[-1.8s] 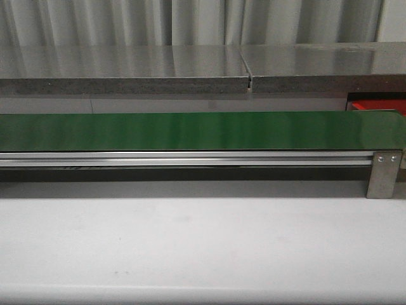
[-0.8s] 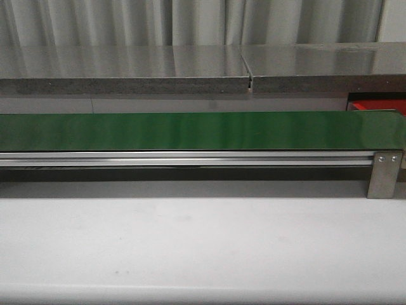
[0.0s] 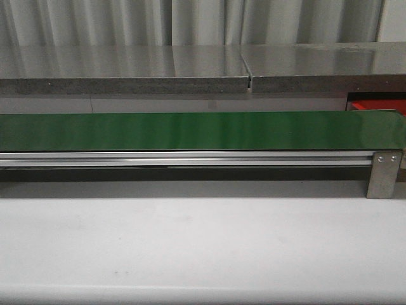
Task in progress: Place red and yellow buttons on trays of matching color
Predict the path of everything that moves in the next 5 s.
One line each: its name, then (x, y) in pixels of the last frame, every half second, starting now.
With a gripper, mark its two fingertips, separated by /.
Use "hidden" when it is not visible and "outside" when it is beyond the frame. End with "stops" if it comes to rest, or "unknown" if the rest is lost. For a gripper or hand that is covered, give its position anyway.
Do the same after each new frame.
red push button: hidden hidden hidden hidden hidden hidden hidden (6, 115) (18, 113) (36, 113) (57, 112)

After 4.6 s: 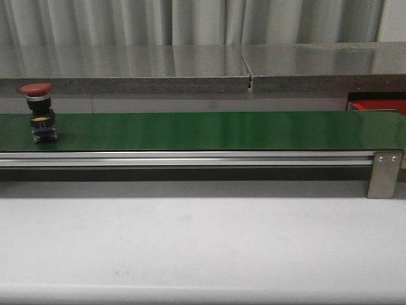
red push button: (41, 112) (62, 112) (81, 112) (99, 112) (117, 112) (135, 112) (154, 112) (172, 112) (191, 112) (210, 112) (229, 111)
yellow push button: hidden hidden hidden hidden hidden hidden hidden (3, 117) (13, 112) (29, 112) (45, 111)
robot's right gripper: outside outside outside outside outside outside outside outside outside outside (365, 20)/outside

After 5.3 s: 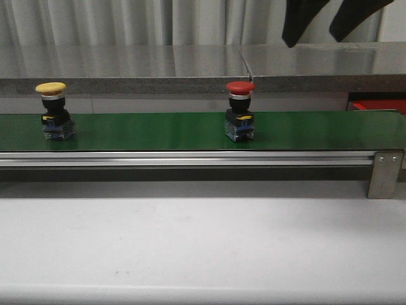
red push button: (240, 111) (258, 111) (282, 102) (302, 90) hidden hidden hidden (403, 107) stops
yellow push button: (55, 111) (72, 111) (90, 111) (107, 111) (126, 111) (145, 111) (162, 110) (180, 110) (197, 110) (215, 110) (235, 110)
robot's right gripper: (304, 39)/(343, 37) (255, 81)/(289, 78) (263, 104)/(285, 101) (346, 57)/(370, 56) outside outside outside (400, 106)/outside outside outside (345, 39)/(384, 46)

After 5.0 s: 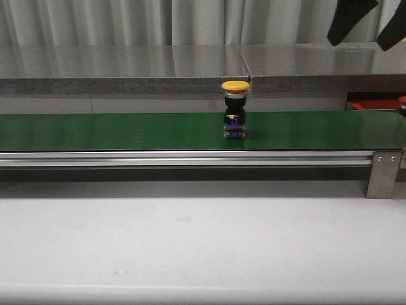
yellow push button: (235, 110) (254, 109) (264, 110) (270, 110) hidden hidden hidden hidden hidden hidden hidden
robot's right gripper: (345, 39)/(384, 46) (275, 70)/(309, 73) (257, 99)/(284, 101) (270, 86)/(288, 87) (356, 56)/(377, 60) outside outside outside outside outside outside

